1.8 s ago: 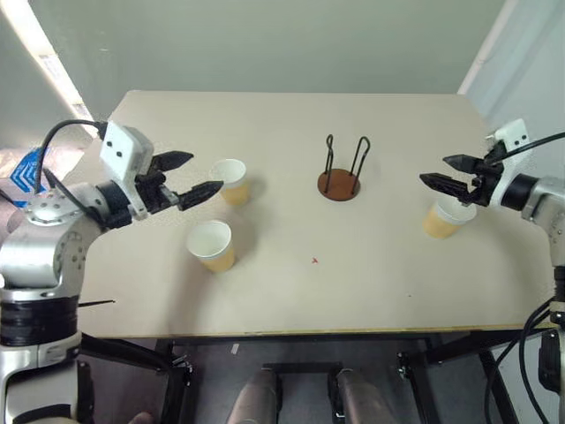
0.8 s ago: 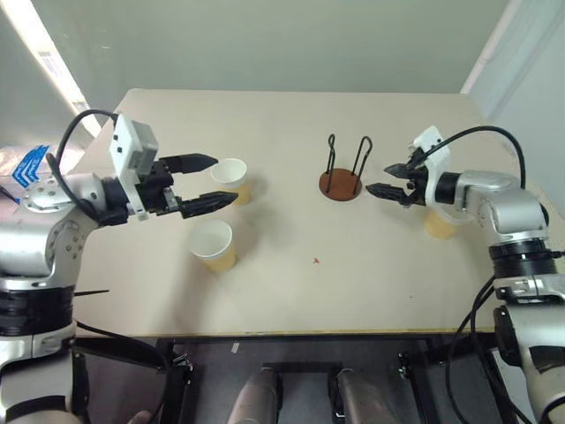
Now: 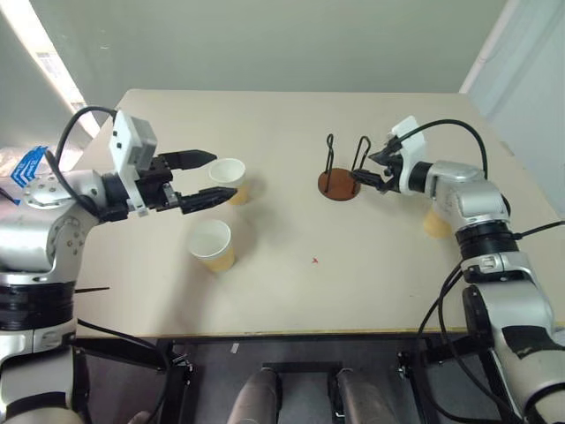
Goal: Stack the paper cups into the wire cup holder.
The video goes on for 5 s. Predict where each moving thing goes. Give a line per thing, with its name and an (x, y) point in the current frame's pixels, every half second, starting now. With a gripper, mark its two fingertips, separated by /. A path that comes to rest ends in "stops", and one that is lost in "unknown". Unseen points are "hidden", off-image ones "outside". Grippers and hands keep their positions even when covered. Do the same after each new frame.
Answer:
wire cup holder with wooden base: (342, 173) (339, 174) (340, 192) (329, 223) (322, 235) stops
yellow paper cup: (212, 246) (212, 246) (212, 246) (212, 246) (212, 246) (212, 246) (212, 246) (212, 246) (212, 246) (213, 250) (221, 229)
left gripper: (217, 156)/(238, 190) (219, 158)/(239, 191) (240, 177)/(252, 214) (262, 193)/(269, 233) (267, 196)/(273, 237) (251, 201)/(256, 244) (231, 221)/(232, 267) (220, 241)/(217, 287) (219, 248)/(217, 281) (219, 256)/(219, 269) (222, 233)/(227, 242)
right gripper: (368, 156)/(349, 172) (354, 163)/(343, 171) (350, 182)/(346, 187) (338, 213)/(335, 218) (345, 226)/(341, 245) (375, 218)/(366, 250) (380, 204)/(372, 240) (375, 192)/(368, 231) (375, 191)/(368, 230) (374, 192)/(366, 231) (380, 190)/(374, 232)

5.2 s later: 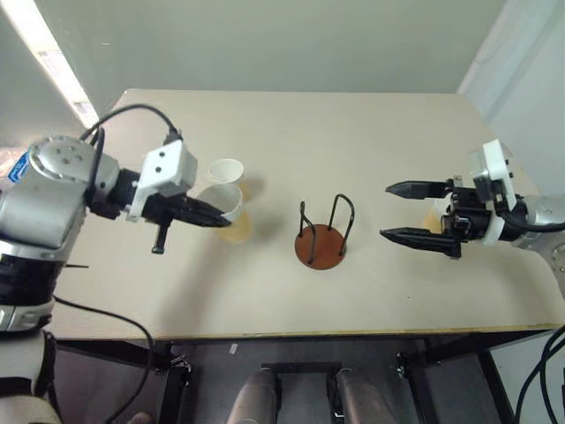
wire cup holder with wooden base: (322, 235) (322, 235) (330, 236) (333, 236) (335, 236) (335, 236) (333, 236) (328, 235) (322, 235) stops
yellow paper cup: (225, 213) (268, 163) (313, 166) (334, 187) (339, 229) (340, 228) (338, 228) (332, 227) (326, 227) stops
yellow paper cup: (447, 216) (448, 216) (456, 217) (460, 218) (462, 218) (463, 219) (457, 209) (438, 185) (418, 161) (344, 185) (335, 201)
yellow paper cup: (228, 182) (230, 182) (237, 180) (240, 179) (241, 179) (242, 180) (240, 181) (234, 182) stops
left gripper: (226, 215)/(232, 223) (262, 162)/(270, 176) (309, 165)/(313, 179) (334, 179)/(336, 194) (350, 169)/(343, 194) (302, 115)/(304, 158) (246, 144)/(259, 178) (246, 160)/(257, 196) (246, 177)/(256, 214) (254, 178)/(262, 215) (254, 178)/(261, 216)
right gripper: (385, 189)/(380, 232) (383, 203)/(380, 246) (389, 209)/(381, 255) (395, 210)/(382, 255) (401, 199)/(382, 239) (435, 194)/(412, 228) (456, 194)/(435, 227) (438, 182)/(421, 207) (421, 169)/(407, 186) (347, 196)/(341, 211) (335, 201)/(338, 223)

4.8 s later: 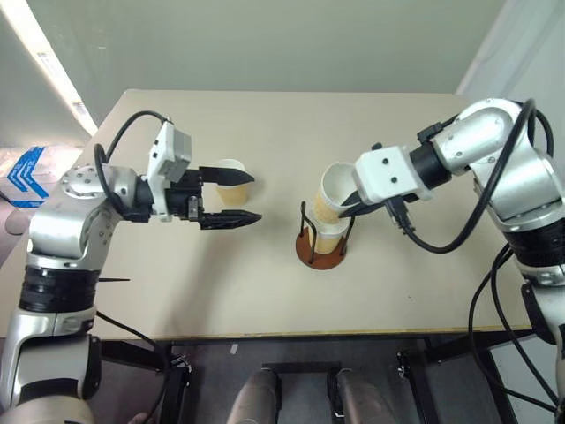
wire cup holder with wooden base: (322, 235) (322, 235) (323, 235) (324, 235) (325, 235) (327, 235) (328, 235) (331, 234) stops
yellow paper cup: (326, 227) (326, 228) (327, 229) (328, 229) (329, 229) (331, 229) (332, 229) (334, 228) stops
yellow paper cup: (338, 193) (331, 214) (329, 223) (329, 223) (330, 223) (333, 223) (334, 223) (336, 223) stops
yellow paper cup: (230, 182) (230, 182) (230, 182) (230, 182) (231, 182) (231, 184) (266, 164) (321, 167) (340, 184) (338, 196) (338, 201)
left gripper: (255, 179)/(262, 216) (252, 177)/(260, 215) (233, 169)/(240, 208) (230, 169)/(236, 201) (233, 176)/(238, 199) (235, 188)/(238, 201) (266, 171)/(274, 185) (315, 170)/(325, 190) (333, 185)/(340, 206) (335, 194)/(337, 219) (350, 194)/(341, 221)
right gripper: (341, 204)/(337, 216) (326, 197)/(339, 232) (346, 166)/(347, 208) (365, 153)/(353, 193) (370, 155)/(357, 194) (382, 156)/(373, 199) (404, 177)/(403, 226) (417, 184)/(420, 237) (427, 175)/(428, 229) (435, 170)/(432, 224) (436, 168)/(433, 222)

